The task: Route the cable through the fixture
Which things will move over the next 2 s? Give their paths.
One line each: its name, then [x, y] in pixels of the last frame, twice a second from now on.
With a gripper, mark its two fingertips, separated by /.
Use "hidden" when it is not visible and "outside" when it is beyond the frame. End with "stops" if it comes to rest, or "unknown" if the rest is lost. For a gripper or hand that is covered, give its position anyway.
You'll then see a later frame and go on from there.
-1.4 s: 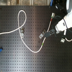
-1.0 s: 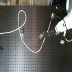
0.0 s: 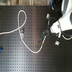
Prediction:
robot's right gripper: [58, 26]/[58, 26] [57, 26]/[58, 25] [57, 25]/[58, 25] [54, 26]/[55, 26] [54, 27]/[55, 26]

